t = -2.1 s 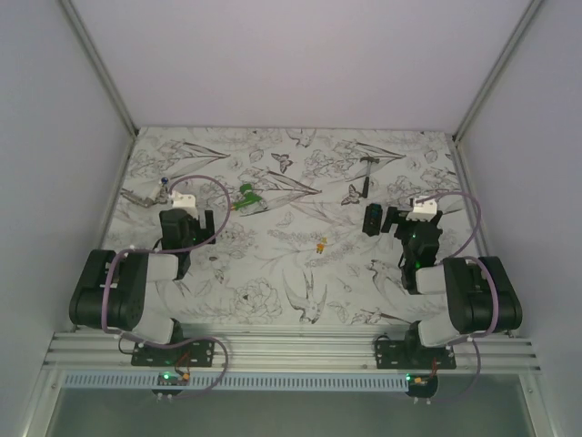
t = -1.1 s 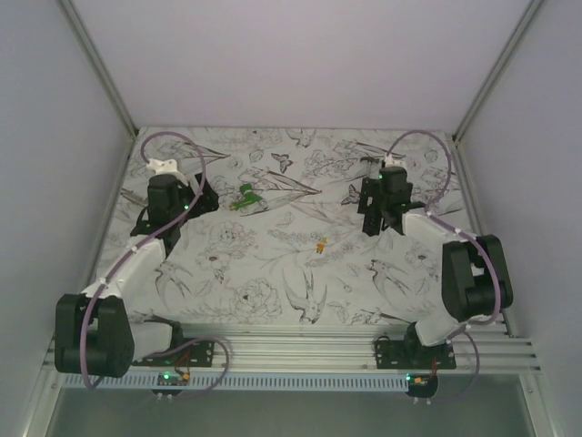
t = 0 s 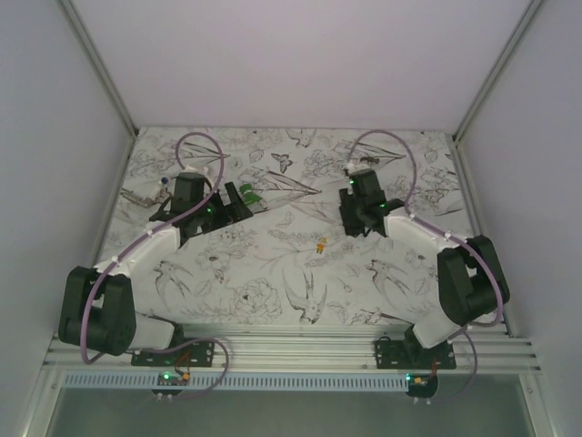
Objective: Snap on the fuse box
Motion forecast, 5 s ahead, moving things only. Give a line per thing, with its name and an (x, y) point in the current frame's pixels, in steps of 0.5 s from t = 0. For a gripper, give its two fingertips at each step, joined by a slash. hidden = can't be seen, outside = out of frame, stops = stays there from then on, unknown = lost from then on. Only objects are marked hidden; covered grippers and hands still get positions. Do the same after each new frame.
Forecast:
black fuse box: (351, 219) (302, 258) (288, 269) (286, 270) (286, 270) (286, 267) (285, 266) (282, 263) (279, 257) stops
robot's left gripper: (226, 223)/(251, 214) (216, 237)/(242, 226) (219, 247)/(245, 236) (235, 251)/(261, 245) (240, 251)/(266, 246) (247, 234)/(271, 231) (244, 235)/(268, 232) (243, 234)/(266, 231) (238, 234)/(262, 232) stops
robot's right gripper: (345, 217)/(357, 215) (289, 262)/(296, 252) (282, 275)/(288, 259) (298, 283)/(312, 261) (304, 278)/(320, 258) (298, 239)/(315, 223) (297, 271)/(314, 250) (297, 270)/(313, 249) (298, 250)/(317, 232) (302, 241)/(319, 238) (311, 245)/(325, 245)

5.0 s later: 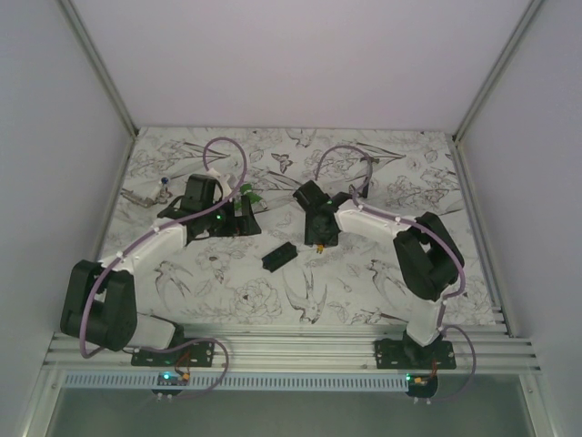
small orange fuse: (320, 246) (320, 246) (321, 246) (323, 247) hidden hidden (268, 205) (268, 204) (268, 191) (267, 175) (268, 152)
robot's left gripper: (235, 232)/(260, 230) (235, 231)/(260, 229) (235, 230)/(260, 229) (238, 228)/(262, 224) (252, 209)/(270, 197) (267, 196)/(274, 188) (270, 198)/(274, 192) (270, 201)/(273, 196) (270, 203)/(271, 201) (265, 191)/(265, 191) (266, 144)/(266, 144)
robot's right gripper: (312, 245)/(325, 245) (316, 246)/(327, 247) (318, 245)/(325, 246) (319, 244)/(324, 244) (295, 221)/(299, 218) (274, 207)/(277, 203) (268, 203)/(271, 199) (268, 205)/(271, 201) (268, 205)/(271, 201) (262, 195)/(270, 189) (269, 152)/(275, 152)

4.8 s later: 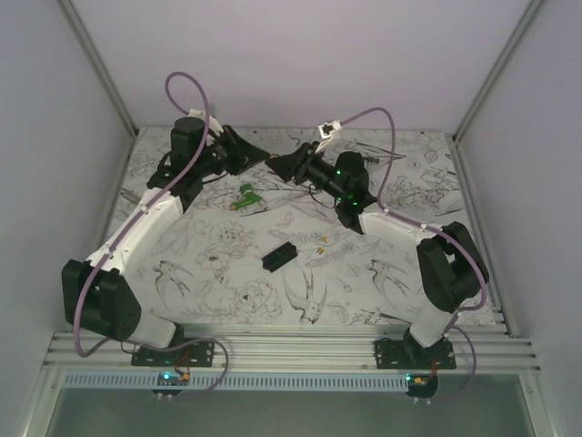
small orange fuse: (270, 157) (265, 140) (270, 134) (274, 134) (274, 133) (274, 142) (279, 182) (282, 224) hidden hidden hidden
robot's left gripper: (269, 155)/(269, 155) (260, 138)/(260, 138) (268, 135)/(269, 134) (272, 135)/(273, 134) (273, 134)/(273, 133) (269, 145)/(271, 142) (243, 193)/(253, 182) (239, 234)/(258, 222) (232, 250)/(253, 236) (230, 252)/(252, 238) (221, 256)/(243, 241)
robot's right gripper: (266, 161)/(273, 159) (276, 139)/(279, 140) (276, 135)/(278, 137) (275, 130)/(275, 132) (274, 131)/(274, 132) (272, 139)/(272, 139) (277, 177)/(277, 177) (280, 217)/(280, 217) (276, 239)/(276, 239) (278, 242)/(278, 242) (278, 245)/(278, 245)

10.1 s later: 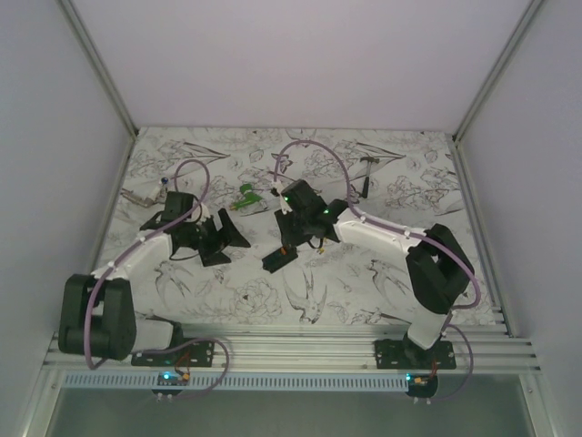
robot's left gripper: (231, 260)/(249, 245) (251, 263)/(264, 253) (257, 263)/(268, 254) (260, 264)/(269, 257) stops
robot's right gripper: (283, 243)/(288, 240) (281, 246)/(283, 245) (281, 248)/(284, 246) (283, 251)/(284, 250) (281, 251)/(282, 251) (283, 251)/(283, 251) (281, 250)/(281, 250) stops

